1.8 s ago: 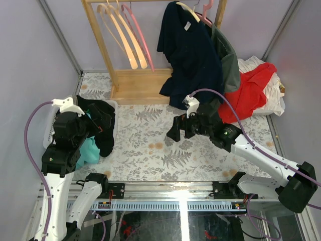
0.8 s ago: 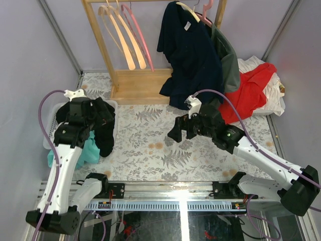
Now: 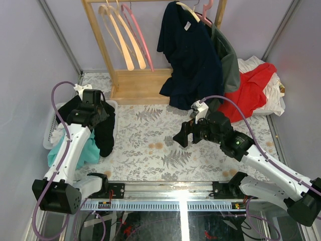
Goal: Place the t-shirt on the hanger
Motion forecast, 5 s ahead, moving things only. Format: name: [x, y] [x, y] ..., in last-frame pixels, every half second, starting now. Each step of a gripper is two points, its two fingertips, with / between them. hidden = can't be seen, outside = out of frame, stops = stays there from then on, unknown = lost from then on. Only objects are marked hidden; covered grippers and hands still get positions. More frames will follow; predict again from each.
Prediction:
black printed t-shirt: [94, 122] [94, 122] [94, 122] [110, 119] [129, 118] [134, 122] [136, 123] [136, 120] [136, 109] [167, 100] [194, 110]
white laundry basket: [81, 125] [81, 125] [81, 125] [94, 125] [109, 125] stops
turquoise garment: [75, 149] [75, 149] [75, 149] [87, 147] [100, 146] stops
plain black garment: [87, 118] [87, 118] [87, 118] [100, 117] [116, 117] [118, 119] stops
robot's left gripper: [102, 115]/[102, 115] [91, 113]/[101, 108] [100, 112]/[100, 112] [106, 95]/[106, 95] [116, 94]/[116, 94] [129, 102]/[129, 102] [134, 107]/[135, 107] [113, 102]/[120, 101] [112, 130]/[119, 128] [112, 134]/[119, 133] [110, 134]/[118, 131]
robot's right gripper: [173, 138]/[186, 130] [174, 138]/[186, 130] [174, 139]/[187, 131] [175, 139]/[187, 132] [166, 134]/[176, 127] [136, 120]/[145, 115] [133, 114]/[133, 114] [142, 104]/[142, 104] [134, 80]/[134, 80] [165, 65]/[165, 65] [214, 62]/[214, 62]

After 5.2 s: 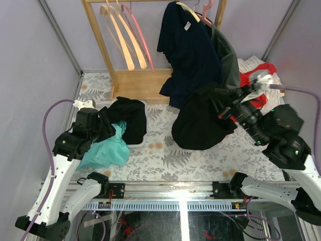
black printed t-shirt: [203, 119] [191, 130] [198, 134] [196, 135] [187, 132] [176, 126] [175, 125] [173, 123] [172, 128] [187, 135] [179, 111]
white laundry basket: [110, 125] [110, 125] [110, 125] [96, 124] [88, 124] stops
turquoise garment: [101, 148] [101, 148] [101, 148] [86, 150] [78, 151] stops
plain black garment: [120, 120] [120, 120] [116, 120] [102, 119] [95, 117] stops
robot's left gripper: [107, 132]/[115, 129] [138, 113]/[146, 112] [123, 132]/[130, 128] [103, 132]/[109, 125] [112, 109]/[122, 103] [147, 134]/[161, 136] [156, 130]/[157, 130] [145, 123]/[145, 123] [138, 110]/[138, 110] [148, 127]/[153, 128] [144, 142]/[156, 144]
robot's right gripper: [206, 88]/[206, 88] [199, 106]/[199, 106] [206, 110]/[206, 110] [201, 111]/[201, 111] [190, 111]/[190, 111] [172, 92]/[172, 92] [172, 93]/[172, 93] [183, 93]/[183, 93] [194, 110]/[194, 110] [199, 117]/[199, 117] [180, 82]/[180, 82]

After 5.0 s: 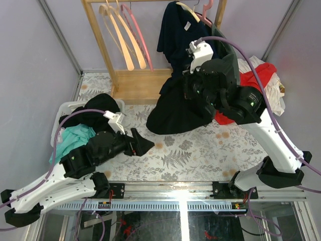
black printed t-shirt: [179, 109] [173, 111] [173, 120] [152, 133] [165, 129] [166, 128] [168, 128] [168, 127] [167, 127] [173, 135] [174, 136]
robot's left gripper: [143, 141]/[155, 144] [144, 132]/[158, 134] [159, 129]/[159, 129] [159, 106]/[159, 106] [169, 103]/[169, 103] [174, 99]/[174, 99] [175, 99]/[175, 99] [172, 97]/[172, 97] [169, 91]/[170, 91] [145, 107]/[156, 110] [151, 139]/[160, 146]
robot's right gripper: [179, 81]/[179, 81] [176, 84]/[176, 84] [182, 92]/[182, 92] [177, 113]/[192, 105] [172, 127]/[178, 119] [167, 120]/[173, 115] [162, 113]/[170, 110] [169, 107]/[169, 107] [173, 111]/[173, 111] [186, 121]/[186, 121] [182, 114]/[182, 114]

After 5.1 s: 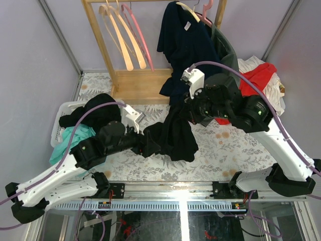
black printed t-shirt: [174, 136] [177, 133] [180, 132] [173, 127] [160, 118] [158, 129] [162, 148] [164, 145] stops
robot's left gripper: [152, 141]/[161, 147] [153, 141]/[164, 147] [166, 140]/[168, 141] [150, 111]/[150, 111] [120, 70]/[120, 70] [138, 79]/[138, 79] [149, 121]/[149, 121] [151, 114]/[151, 114] [145, 110]/[150, 108] [155, 112]/[162, 111] [160, 125]/[167, 124]
robot's right gripper: [179, 113]/[179, 113] [182, 108]/[182, 108] [190, 109]/[190, 109] [199, 109]/[199, 109] [206, 109]/[206, 108] [197, 109]/[197, 109] [197, 129]/[197, 129] [195, 122]/[195, 122] [197, 115]/[197, 115] stops

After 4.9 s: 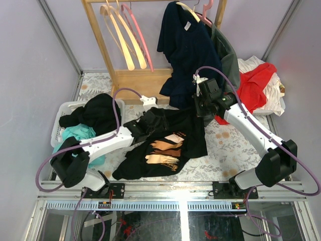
robot's left gripper: [160, 124]/[168, 123] [158, 125]/[166, 124] [159, 122]/[167, 120] [160, 125]/[162, 124] [159, 109]/[159, 109] [153, 118]/[153, 118] [151, 122]/[151, 122] stops
robot's right gripper: [196, 113]/[197, 113] [196, 113]/[196, 113] [196, 112]/[196, 112] [195, 112]/[196, 112] [194, 116]/[194, 116] [181, 92]/[191, 90] [154, 55]/[164, 51] [145, 49]/[156, 44] [144, 48]/[153, 45] [140, 47]/[148, 44] [142, 47]/[144, 46]

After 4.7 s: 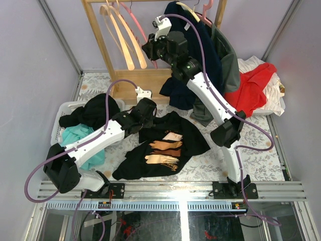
black printed t-shirt: [164, 146] [164, 146] [164, 146] [163, 146] [163, 146] [162, 146] [162, 146] [162, 146] [160, 146] [157, 144] [154, 142]
pink hanger: [138, 32] [146, 30] [162, 35] [187, 57] [199, 120] [198, 139] [196, 136] [190, 136] [186, 134] [181, 130] [177, 126]
robot's left gripper: [151, 120]/[151, 120] [151, 120]/[151, 120] [150, 119]/[150, 119] [150, 118]/[150, 118] [149, 119]/[149, 119] [148, 119]/[148, 119] [146, 120]/[146, 120] [146, 121]/[146, 121] [149, 117]/[149, 117] [154, 111]/[154, 111] [157, 102]/[158, 102]
robot's right gripper: [142, 47]/[144, 46] [146, 41]/[148, 40] [156, 47]/[158, 46] [201, 74]/[203, 73] [220, 137]/[222, 136] [208, 151]/[209, 150] [209, 146]/[210, 145] [201, 146]/[202, 145] [197, 145]/[198, 144] [194, 145]/[194, 143] [190, 146]/[190, 145]

